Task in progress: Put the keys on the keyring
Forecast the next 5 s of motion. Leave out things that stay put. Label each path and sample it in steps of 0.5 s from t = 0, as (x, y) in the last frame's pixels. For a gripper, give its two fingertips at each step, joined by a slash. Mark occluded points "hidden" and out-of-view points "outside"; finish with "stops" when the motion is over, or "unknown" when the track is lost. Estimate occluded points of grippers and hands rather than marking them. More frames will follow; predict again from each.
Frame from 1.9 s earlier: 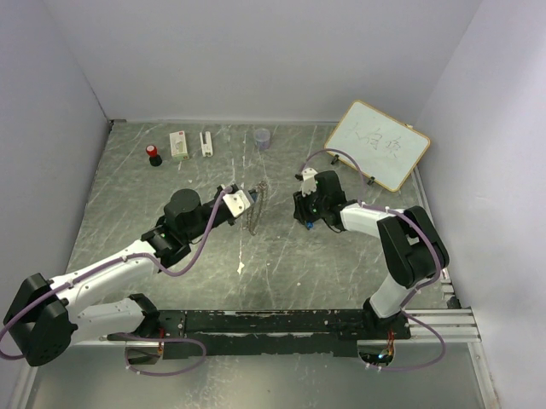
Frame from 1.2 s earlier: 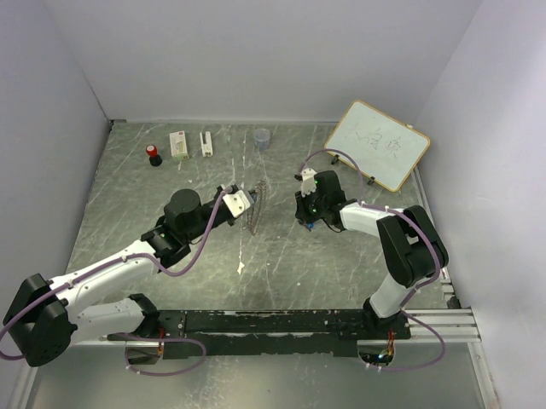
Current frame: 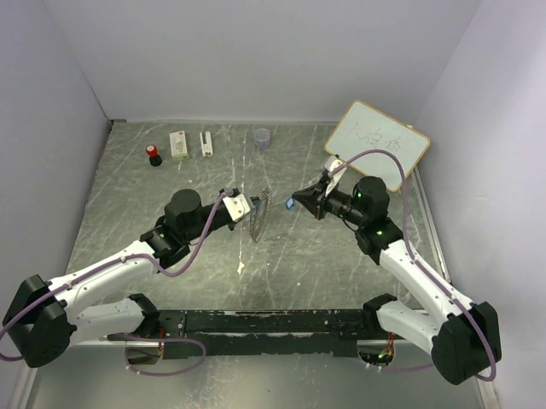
blue-tagged key: (290, 203) (281, 204) (272, 206) (267, 208) stops
robot's right gripper: (293, 194)/(293, 193) (280, 202)/(280, 201) (270, 202)/(270, 201) (271, 199)/(272, 198) (271, 196)/(271, 195) (271, 195)/(272, 194) (273, 193)/(273, 192) (271, 196)/(276, 191) (281, 194)/(291, 184) (279, 209)/(290, 197) (281, 202)/(292, 189)

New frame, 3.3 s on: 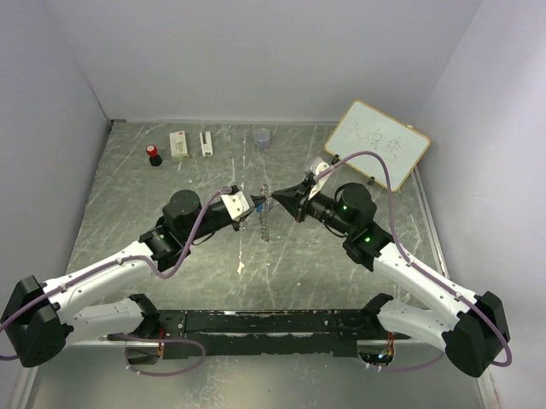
robot's right gripper: (273, 193)/(273, 192) (279, 192)/(287, 184) (280, 212)/(290, 200) (281, 203)/(293, 190) (280, 203)/(291, 189) (274, 213)/(285, 196) (269, 214)/(278, 198) (270, 207)/(276, 197) (275, 201)/(276, 200) (279, 200)/(280, 199) (291, 193)/(292, 191)

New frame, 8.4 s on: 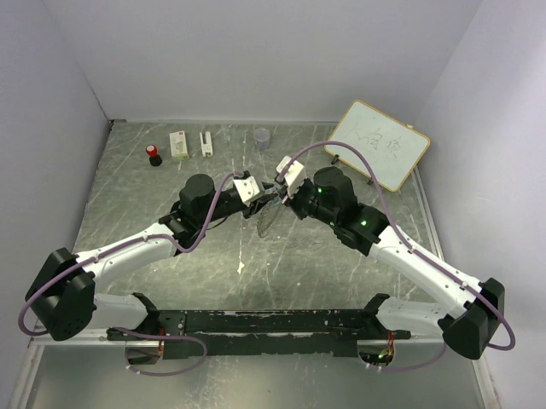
large metal keyring: (270, 215) (272, 212) (274, 210) (275, 208) (277, 206) (278, 204) (277, 209) (276, 211) (276, 208) (276, 201) (276, 197)
robot's left gripper: (273, 185)/(276, 193) (276, 191)/(276, 191) (276, 191)/(276, 191) (263, 188)/(263, 188) (261, 189)/(261, 189) (247, 178)/(258, 192) (254, 174)/(263, 192) (278, 183)/(283, 201) (278, 187)/(282, 201) (279, 189)/(280, 192) (279, 188)/(279, 188)

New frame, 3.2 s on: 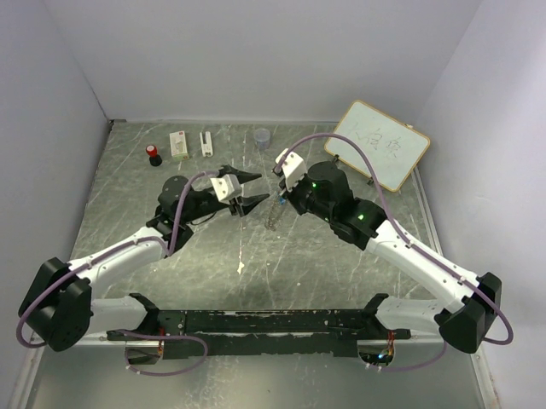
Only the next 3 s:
large metal keyring: (276, 211) (276, 211) (276, 205) (276, 197) (276, 201) (276, 208) (276, 207)
robot's left gripper: (261, 176)/(269, 195) (279, 186)/(283, 202) (278, 189)/(281, 197) (280, 189)/(280, 189) (273, 186)/(273, 186) (261, 183)/(261, 183) (255, 179)/(262, 191)

